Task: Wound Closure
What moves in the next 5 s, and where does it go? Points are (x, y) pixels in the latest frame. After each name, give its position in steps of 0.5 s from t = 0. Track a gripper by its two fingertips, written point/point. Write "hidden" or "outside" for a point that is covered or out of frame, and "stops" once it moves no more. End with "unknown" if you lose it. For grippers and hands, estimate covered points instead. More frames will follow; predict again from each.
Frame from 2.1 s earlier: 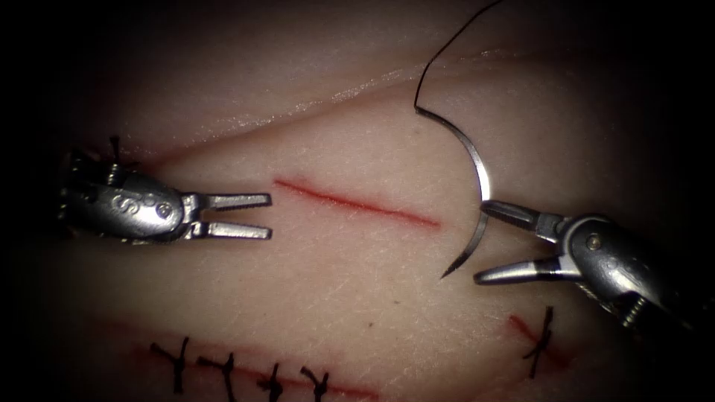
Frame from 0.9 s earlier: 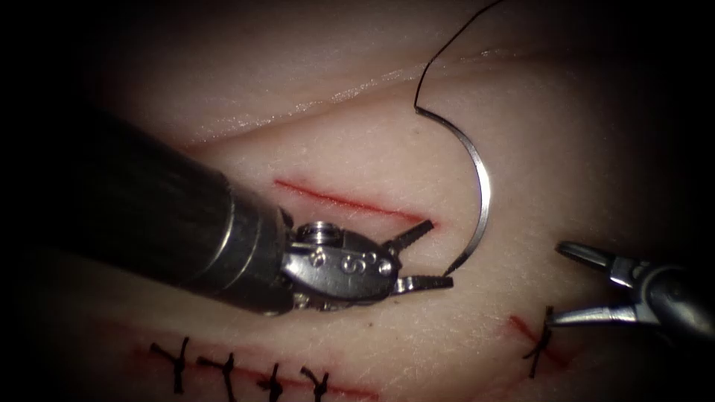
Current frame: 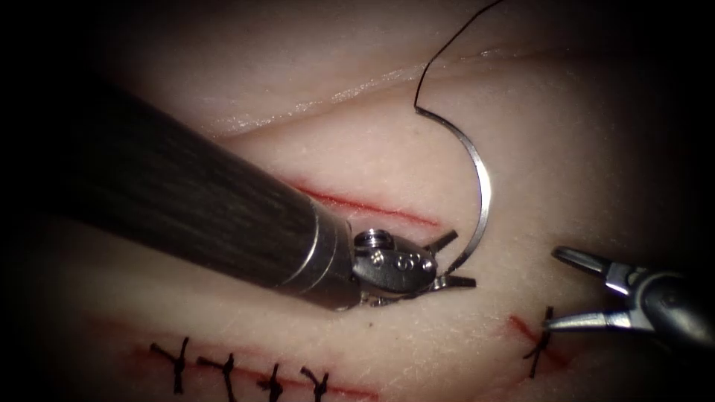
curved metal suture needle: (469, 184) (478, 183) (480, 184) (460, 191) (453, 200) (459, 206) (458, 225) (440, 236) (417, 237) (396, 239) (386, 243)
black suture thread: (446, 46) (478, 44) (522, 40) (513, 39) (515, 43) (521, 48) (523, 53) (508, 55) (491, 52) (478, 51) (473, 53)
left gripper: (456, 233)/(475, 283) (457, 233)/(470, 269) (445, 241)/(450, 258) (418, 250)/(424, 269) (406, 261)/(413, 282) (410, 267)/(416, 290) (381, 226)/(397, 307) (374, 195)/(396, 294) (388, 203)/(407, 279) (399, 217)/(416, 279) (400, 227)/(410, 279)
right gripper: (553, 251)/(543, 326) (546, 252)/(535, 325) (540, 234)/(524, 301) (522, 190)/(493, 243) (496, 157)/(456, 196) (470, 152)/(446, 170) (452, 156)/(439, 173) (418, 157)/(413, 180) (388, 152)/(387, 178) (365, 149)/(364, 178) (355, 152)/(353, 182)

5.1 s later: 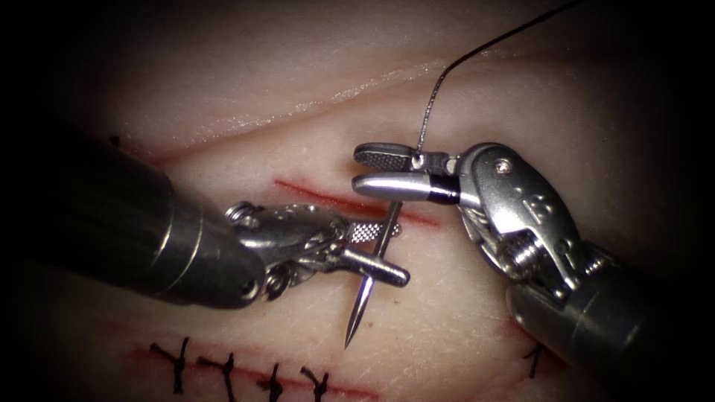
curved metal suture needle: (384, 245) (390, 247) (384, 248) (384, 246) (390, 244) (398, 228) (389, 194) (357, 165) (334, 144) (327, 151) (319, 158)
black suture thread: (473, 54) (484, 57) (484, 75) (477, 71) (480, 70) (484, 68) (460, 63) (401, 61) (366, 68) (386, 93) (407, 118)
left gripper: (400, 229)/(408, 279) (410, 260)/(414, 276) (408, 252)/(412, 268) (407, 250)/(411, 265) (391, 227)/(407, 268) (354, 203)/(379, 280) (323, 220)/(340, 286) (335, 253)/(338, 266) (333, 239)/(336, 249) (324, 234)/(327, 244) (315, 229)/(318, 239)
right gripper: (354, 153)/(352, 183) (359, 160)/(356, 191) (377, 144)/(372, 226) (378, 139)/(364, 214) (379, 151)/(368, 198) (386, 146)/(378, 172) (375, 118)/(368, 144) (333, 100)/(328, 127) (306, 87)/(303, 112) (300, 104)/(298, 125) (293, 121)/(293, 138)

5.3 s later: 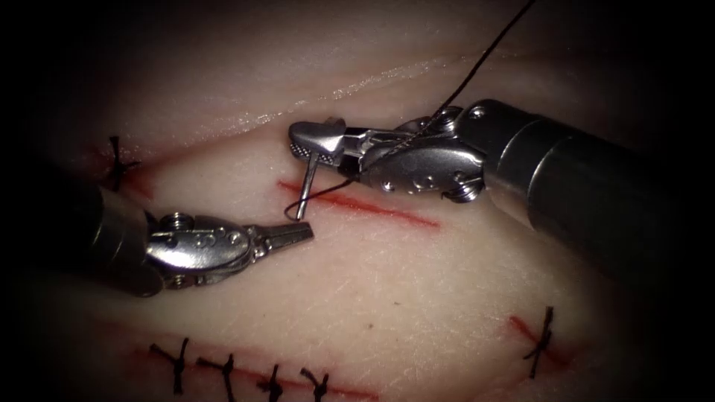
curved metal suture needle: (315, 162) (316, 182) (317, 198) (318, 198) (319, 197) (319, 196) (315, 186) (318, 167) (319, 165) (320, 161) (321, 157)
black suture thread: (419, 133) (446, 146) (444, 157) (423, 147) (425, 148) (427, 149) (427, 146) (429, 136) (437, 137) (445, 137) (452, 136)
left gripper: (309, 226)/(313, 236) (312, 231)/(315, 239) (294, 229)/(296, 238) (299, 229)/(302, 238) (306, 231)/(308, 240) (312, 232)/(315, 243) (317, 233)/(321, 242) (317, 224)/(320, 233) (321, 214)/(324, 224) stops
right gripper: (289, 131)/(290, 145) (287, 159)/(288, 172) (294, 172)/(293, 186) (294, 170)/(293, 185) (297, 169)/(296, 185) (300, 168)/(299, 184) (299, 155)/(298, 172) (301, 132)/(298, 150) (301, 129)/(298, 147) (302, 123)/(299, 142) (304, 118)/(300, 138)

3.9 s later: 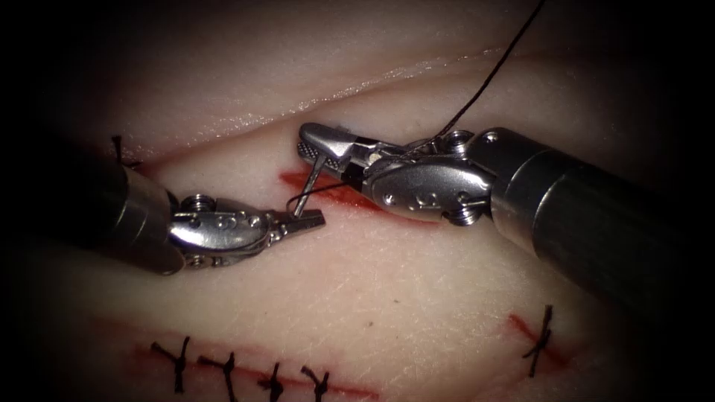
curved metal suture needle: (318, 165) (320, 162) (321, 158) (324, 152) (340, 124) (364, 88) (366, 89) (357, 90) (350, 95) (342, 106) (332, 117)
black suture thread: (436, 137) (443, 137) (451, 136) (456, 135) (494, 97) (553, 35) (580, 27) (582, 37) (569, 47) (551, 54) (517, 55)
left gripper: (321, 213)/(324, 223) (320, 215)/(324, 225) (320, 217)/(323, 227) (319, 218)/(322, 228) (317, 221)/(321, 231) (320, 222)/(323, 231) (321, 224)/(324, 233) (322, 224)/(325, 234) stops
right gripper: (301, 130)/(298, 147) (302, 124)/(299, 143) (303, 119)/(300, 139) (305, 113)/(302, 133) (326, 80)/(318, 102) (362, 36)/(349, 55) (365, 21)/(354, 40) (353, 17)/(344, 36) (343, 19)/(334, 33) (335, 27)/(326, 39) (322, 53)/(315, 63)

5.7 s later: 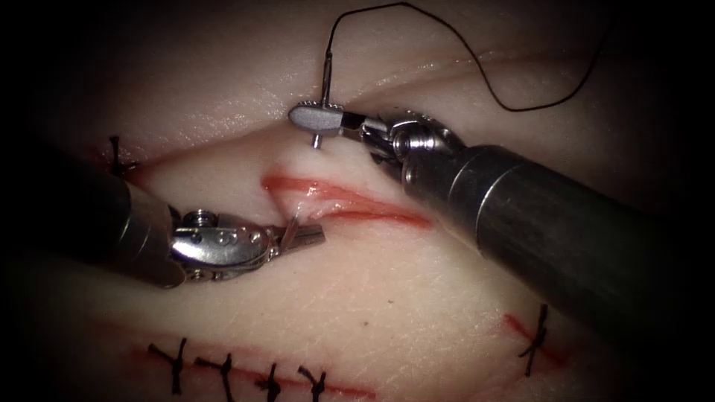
curved metal suture needle: (314, 151) (309, 208) (325, 181) (327, 182) (328, 182) (328, 183) (330, 181) (338, 174) (334, 176) (324, 209) (315, 241)
black suture thread: (467, 50) (438, 33) (477, 45) (479, 47) (479, 47) (478, 48) (479, 51) (485, 61) (487, 63) (496, 101) (500, 119)
left gripper: (321, 229)/(324, 239) (309, 229)/(313, 239) (296, 226)/(297, 237) (312, 218)/(308, 245) (318, 213)/(306, 249) (324, 209)/(304, 254) (332, 209)/(309, 254) (341, 226)/(333, 241) (334, 233)/(329, 251) (323, 258)/(319, 280) (313, 290)/(309, 314)
right gripper: (295, 105)/(288, 115) (289, 133)/(278, 155) (340, 88)/(333, 111) (380, 79)/(377, 102) (380, 84)/(377, 107) (380, 89)/(377, 112) (379, 94)/(376, 117) (377, 98)/(373, 123) (373, 105)/(370, 130) (376, 126)/(374, 151) (379, 157)/(377, 178)

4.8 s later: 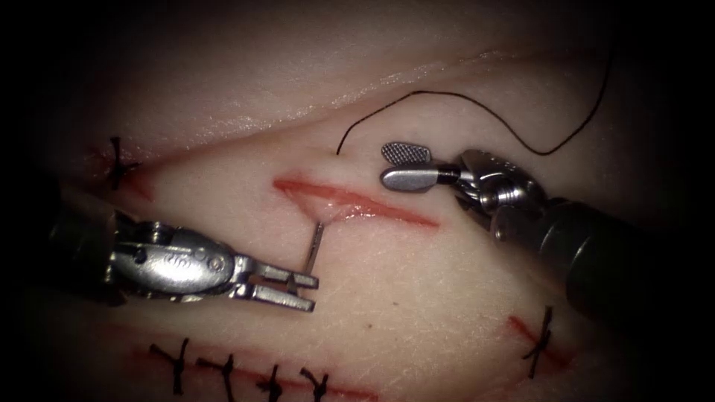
curved metal suture needle: (316, 237) (314, 248) (313, 258) (324, 192) (342, 160) (349, 176) (342, 175) (341, 175) (346, 178) (356, 188) (356, 203)
black suture thread: (498, 117) (503, 123) (483, 107) (410, 92) (368, 89) stops
left gripper: (317, 283)/(313, 306) (307, 300)/(303, 326) (305, 316)/(300, 344) (326, 257)/(324, 286) (354, 231)/(354, 259) (368, 249)/(368, 277) (366, 247)/(367, 274) (366, 246)/(367, 273) (359, 247)/(361, 276) (313, 241)/(315, 281) (291, 227)/(292, 259)
right gripper: (382, 150)/(381, 178) (374, 169)/(372, 179) (377, 167)/(375, 176) (381, 163)/(378, 193) (382, 155)/(378, 189) (367, 148)/(361, 171) (337, 149)/(328, 165) (327, 150)/(317, 163) (318, 148)/(308, 159) (325, 139)/(319, 153) (324, 137)/(320, 155)

